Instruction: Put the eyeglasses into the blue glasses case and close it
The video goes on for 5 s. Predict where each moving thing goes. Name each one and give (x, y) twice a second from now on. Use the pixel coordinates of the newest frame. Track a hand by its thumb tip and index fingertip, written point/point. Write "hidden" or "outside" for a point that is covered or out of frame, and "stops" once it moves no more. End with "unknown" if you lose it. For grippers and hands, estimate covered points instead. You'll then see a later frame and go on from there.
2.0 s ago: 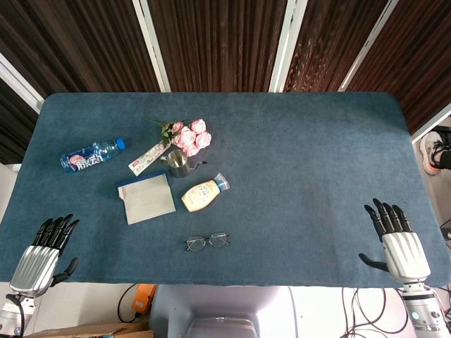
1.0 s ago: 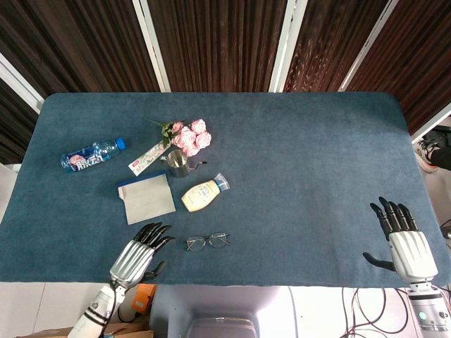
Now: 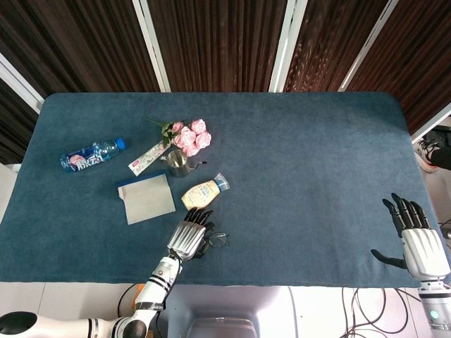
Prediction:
thin-framed eyeglasses: (208, 242) (209, 244) (208, 246) (208, 247) (206, 243) (191, 222) (165, 197) (150, 187) (146, 187) (142, 189) (141, 188)
left robot hand: (209, 242)/(214, 225) (207, 243)/(211, 230) (206, 245)/(209, 233) (207, 245)/(210, 233) (205, 241)/(207, 227) (189, 222)/(190, 209) (163, 196)/(163, 183) (150, 186)/(149, 176) (145, 187)/(144, 177) (141, 188)/(140, 178) (139, 186)/(138, 172)

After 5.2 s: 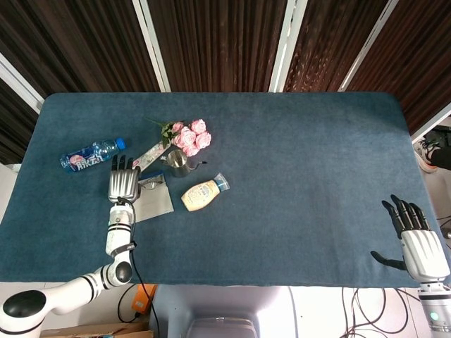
thin-framed eyeglasses: (142, 187) (142, 187) (142, 187) (142, 187) (142, 186) (143, 185) (144, 181) (145, 176) (146, 174) (146, 179) (144, 189)
blue glasses case: (144, 198) (144, 198) (144, 198) (144, 198) (144, 198) (144, 196) (144, 192) (145, 185) (146, 180) (146, 183) (143, 191)
left robot hand: (140, 185)/(138, 168) (161, 206)/(164, 186) (150, 222)/(156, 199) (146, 225)/(153, 200) (143, 223)/(148, 199) (141, 220)/(147, 198) (137, 216)/(144, 196) (134, 207)/(141, 190) (135, 199)/(140, 183) (138, 197)/(140, 182) (133, 195)/(131, 182)

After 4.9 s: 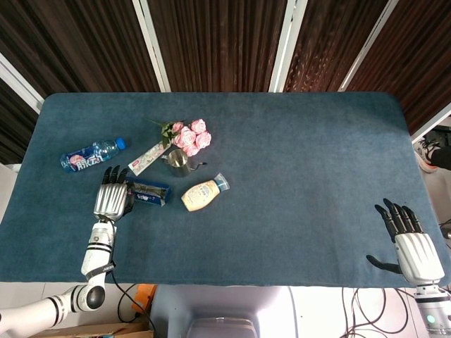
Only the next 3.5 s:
left robot hand: (133, 195)/(132, 183) (130, 193)/(128, 178) (133, 186)/(132, 173) (134, 183)/(132, 171) (137, 182)/(136, 165) (144, 184)/(143, 154) (132, 212)/(135, 181) (108, 244)/(114, 208)
right robot hand: (366, 256)/(375, 205) (366, 256)/(374, 205) (367, 255)/(376, 204) (369, 255)/(377, 204) (369, 255)/(379, 204) (369, 256)/(378, 205) (365, 258)/(372, 208) (362, 261)/(366, 211)

